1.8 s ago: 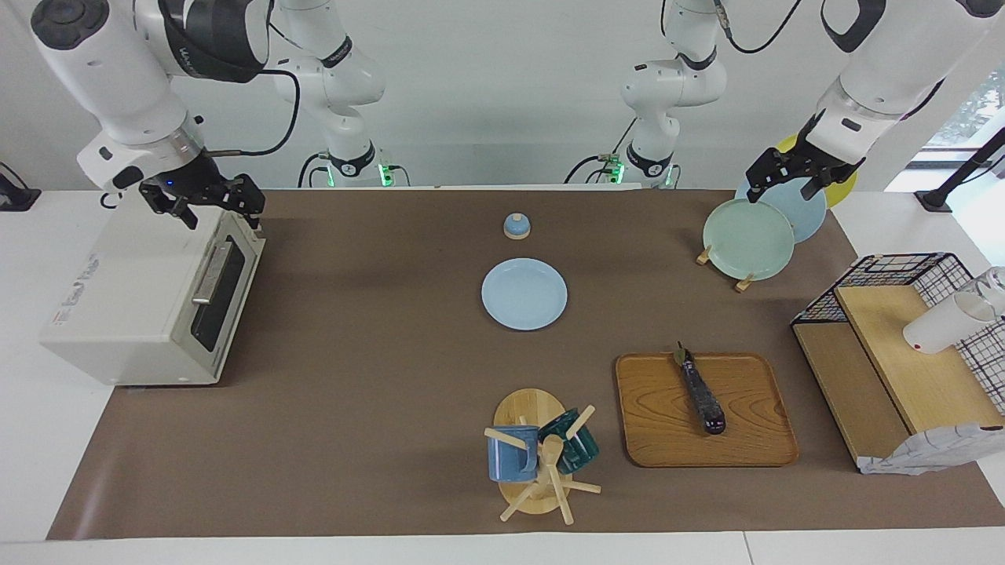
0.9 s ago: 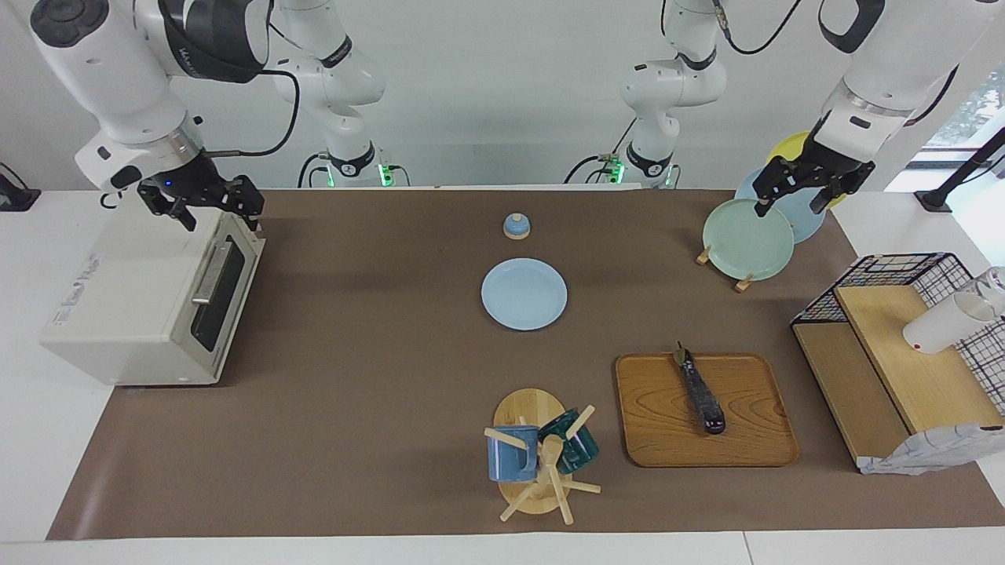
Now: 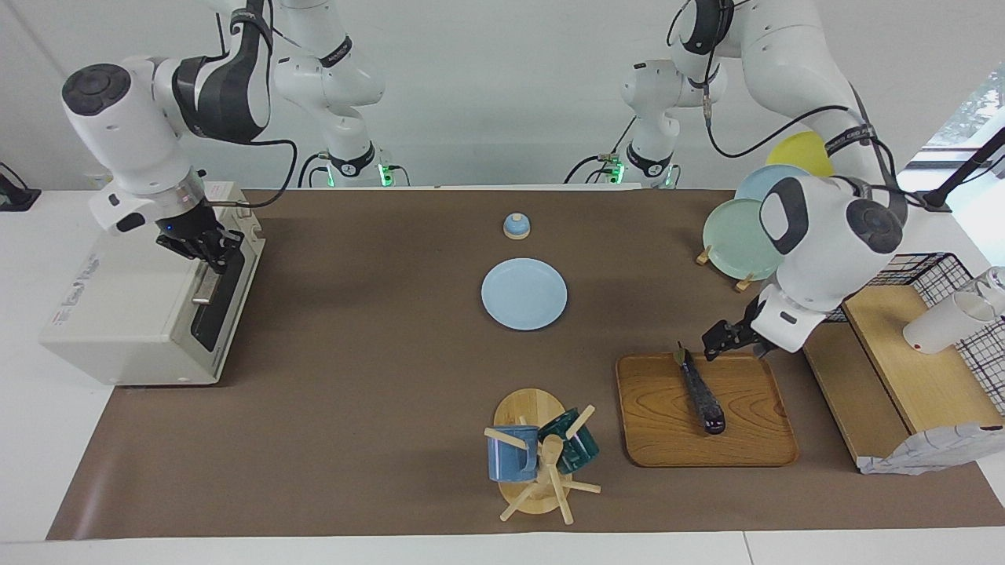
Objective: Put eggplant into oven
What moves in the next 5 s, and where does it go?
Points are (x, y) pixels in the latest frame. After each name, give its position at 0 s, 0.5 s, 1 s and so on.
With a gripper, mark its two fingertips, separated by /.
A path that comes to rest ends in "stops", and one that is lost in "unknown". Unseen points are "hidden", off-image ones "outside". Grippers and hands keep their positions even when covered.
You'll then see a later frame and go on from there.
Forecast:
dark purple eggplant: (703, 392) (703, 392) (703, 392) (705, 381) (642, 348) (574, 314) (530, 292) (528, 292) (528, 292) (528, 292) (519, 285)
toaster oven door with glass window: (221, 293) (221, 293) (225, 295) (253, 305) (262, 310) (269, 314) stops
robot's left gripper: (713, 357)/(757, 354) (697, 409)/(741, 405) (691, 410)/(729, 407) (702, 401)/(721, 400) (658, 328)/(677, 327) (530, 303)/(548, 302) (525, 304)/(542, 304) (559, 292)/(603, 291) (674, 281)/(721, 280) (733, 262)/(782, 258) (743, 231)/(794, 226)
robot's right gripper: (220, 270)/(221, 270) (215, 278)/(215, 278) (226, 280)/(226, 280) (293, 308)/(293, 308) (315, 328)/(315, 328) (342, 328)/(342, 328) (388, 313)/(414, 316) (435, 302)/(462, 304) (554, 280)/(581, 281) (558, 288)/(585, 289) (556, 287)/(566, 287)

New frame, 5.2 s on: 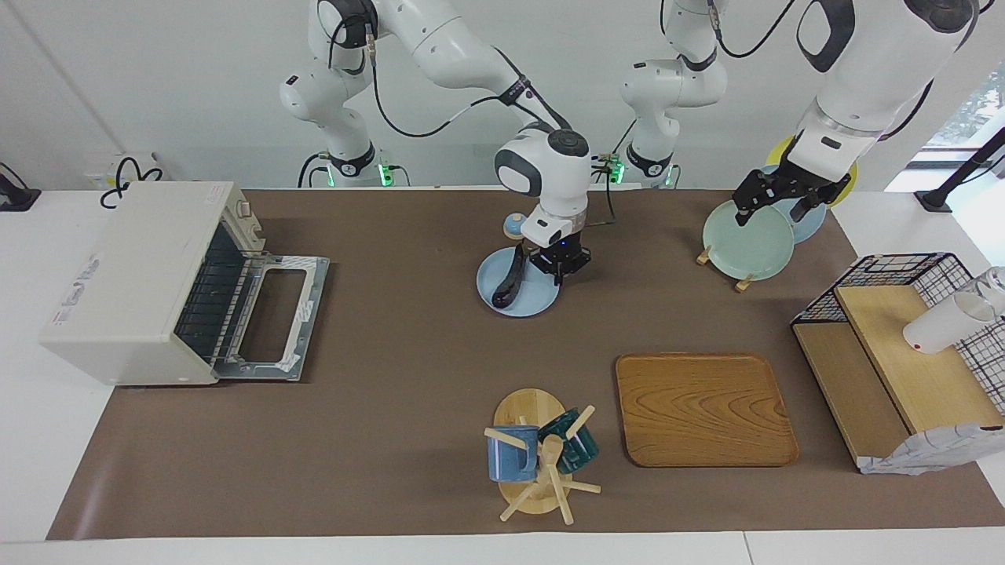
dark purple eggplant: (510, 278) (452, 287) (322, 295) (218, 294) (215, 298) (215, 298) (215, 298) (215, 298) (215, 298) (215, 298) hidden
light blue plate: (517, 281) (460, 288) (333, 294) (223, 297) (220, 297) (220, 297) (220, 297) (220, 297) (217, 297) (203, 297) (192, 297)
toaster oven door with glass window: (273, 317) (273, 317) (273, 317) (273, 317) (273, 317) (273, 317) (273, 317) (273, 317) (266, 312) (241, 298) (221, 293)
robot's right gripper: (557, 285)/(559, 285) (516, 286)/(517, 286) (377, 286)/(378, 286) (268, 287)/(269, 287) (261, 292)/(276, 291) (319, 294)/(326, 293) (334, 310)/(334, 310) (326, 316)/(327, 316) (317, 313)/(318, 313) (272, 287)/(272, 287) (217, 267)/(220, 266)

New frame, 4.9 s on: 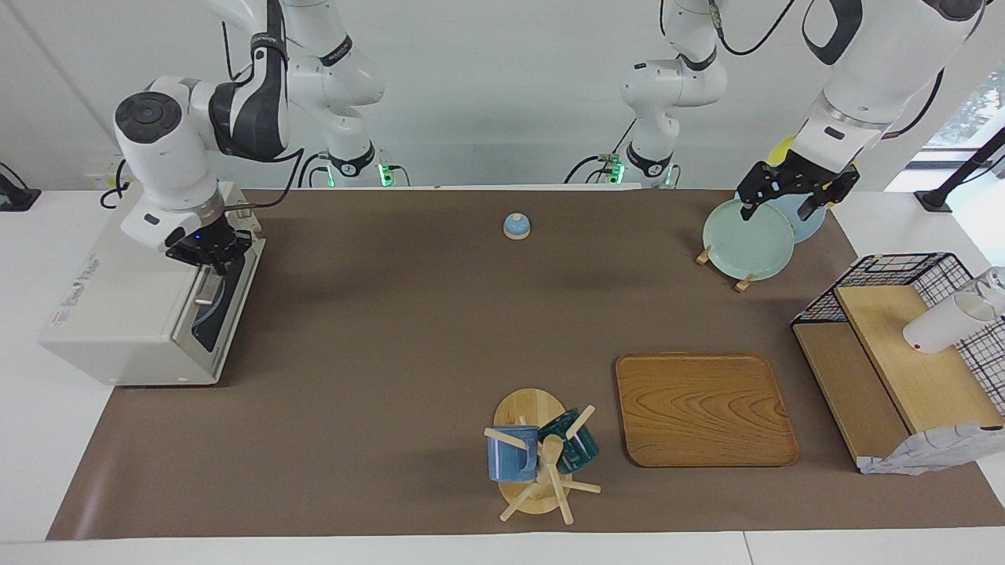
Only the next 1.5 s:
robot's right gripper: (220, 272)/(223, 271) (217, 230)/(236, 228) (203, 225)/(260, 221) (201, 225)/(259, 222)

